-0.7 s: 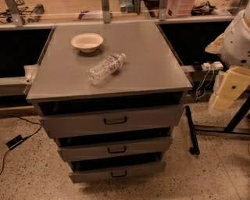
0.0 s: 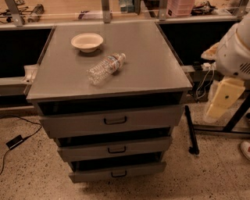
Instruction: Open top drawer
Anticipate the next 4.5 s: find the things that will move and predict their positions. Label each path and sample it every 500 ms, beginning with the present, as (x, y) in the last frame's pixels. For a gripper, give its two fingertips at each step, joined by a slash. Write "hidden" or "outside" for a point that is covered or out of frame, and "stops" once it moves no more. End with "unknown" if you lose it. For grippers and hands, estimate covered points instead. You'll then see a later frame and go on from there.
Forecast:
gray top drawer: (112, 116) (112, 116) (112, 116) (112, 116) (112, 116) (112, 116) (112, 116) (112, 117) (112, 118) (113, 128)
dark rolling table: (236, 106) (234, 103) (232, 100) (230, 96) (229, 92) stops
robot gripper: (202, 57)/(209, 120) (192, 70)/(203, 132) (182, 83)/(198, 143) (171, 94)/(192, 150) (164, 101)/(187, 151) (160, 105)/(182, 150) (157, 101)/(175, 143) (156, 104)/(168, 138) (155, 106)/(161, 133) (155, 124)/(163, 146)

